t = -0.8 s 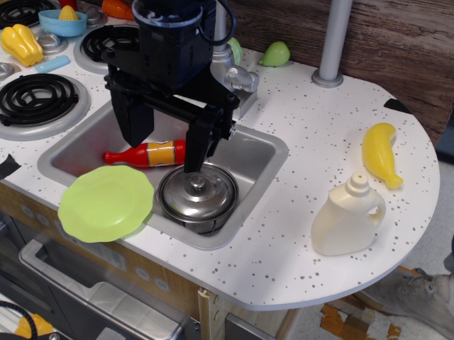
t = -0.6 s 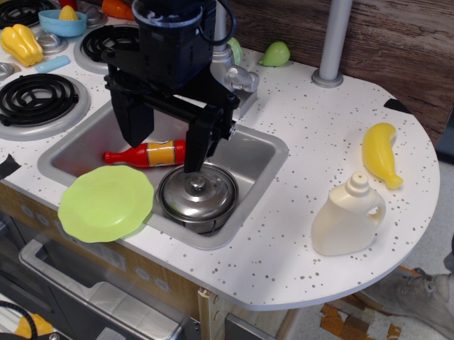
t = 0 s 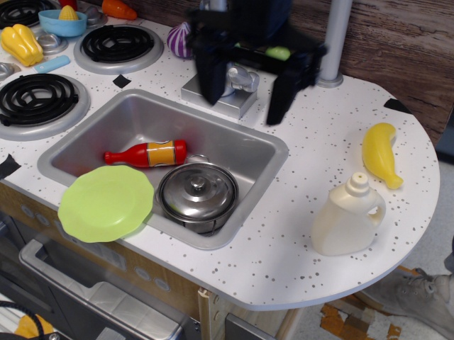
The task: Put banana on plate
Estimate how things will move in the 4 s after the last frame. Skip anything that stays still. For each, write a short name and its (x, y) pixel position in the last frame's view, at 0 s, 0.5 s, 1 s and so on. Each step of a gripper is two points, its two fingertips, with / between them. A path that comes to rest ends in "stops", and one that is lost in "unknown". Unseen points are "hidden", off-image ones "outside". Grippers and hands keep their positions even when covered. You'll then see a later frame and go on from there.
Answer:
yellow toy banana: (381, 154) (381, 154) (381, 154) (381, 154) (376, 154) (328, 153) (257, 150) (185, 147) (126, 151)
black robot gripper: (212, 103)/(273, 124) (308, 76)/(372, 89) (346, 106)/(403, 121) (359, 130)/(409, 146) (352, 150)/(394, 163) (307, 156)/(343, 166) (236, 153)/(272, 164) (165, 151)/(201, 162) (109, 154)/(143, 165)

